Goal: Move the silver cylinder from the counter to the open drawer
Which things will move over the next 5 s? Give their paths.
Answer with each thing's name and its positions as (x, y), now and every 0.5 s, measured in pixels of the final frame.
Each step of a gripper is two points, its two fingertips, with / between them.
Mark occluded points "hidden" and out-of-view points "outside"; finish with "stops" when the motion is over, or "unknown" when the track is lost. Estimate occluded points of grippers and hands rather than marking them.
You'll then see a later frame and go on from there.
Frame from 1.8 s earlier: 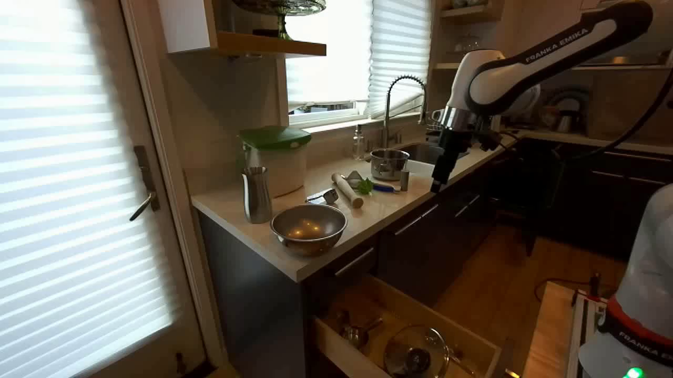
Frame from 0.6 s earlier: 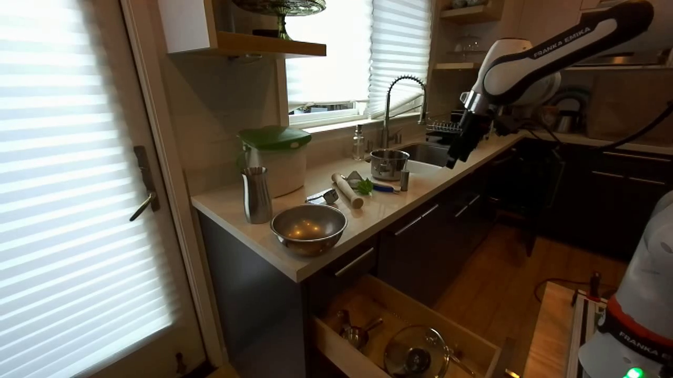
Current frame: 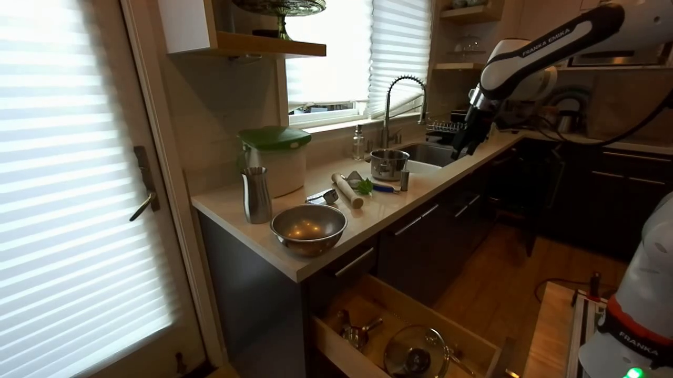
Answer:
small silver cylinder: (404, 181) (404, 181) (404, 181) (404, 181) (404, 181) (404, 181) (404, 181) (404, 181) (412, 178) (421, 177) (430, 187)
gripper: (469, 154)/(455, 159) (463, 152)/(449, 158) (436, 151)/(424, 158) (432, 158)/(419, 163) (427, 157)/(414, 161) (416, 165)/(403, 168) (411, 171)/(400, 173) (406, 173)/(401, 174) (413, 172)/(408, 174) (420, 167)/(417, 169) (428, 176)/(425, 178)

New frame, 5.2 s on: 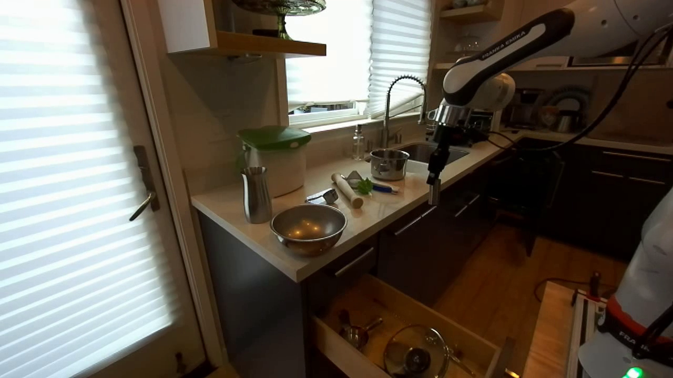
small silver cylinder: (434, 192) (437, 210) (437, 216) (433, 228) (427, 241) (421, 253) (414, 262) (405, 287) (403, 295) stops
gripper: (434, 183)/(431, 185) (436, 201)/(435, 204) (436, 203)/(434, 207) (428, 224)/(424, 228) (421, 244)/(417, 249) (419, 241)/(415, 246) (414, 248)/(410, 253) (403, 274)/(399, 281) (400, 281)/(397, 288) stops

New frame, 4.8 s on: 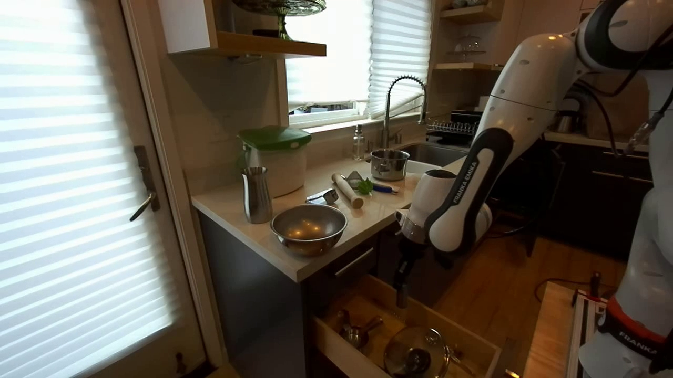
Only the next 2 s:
small silver cylinder: (401, 295) (399, 305) (397, 314) (389, 322) (388, 324)
gripper: (400, 281)/(396, 288) (398, 290)/(394, 297) (397, 300)/(393, 307) (388, 307)/(384, 314) (388, 305)/(379, 319)

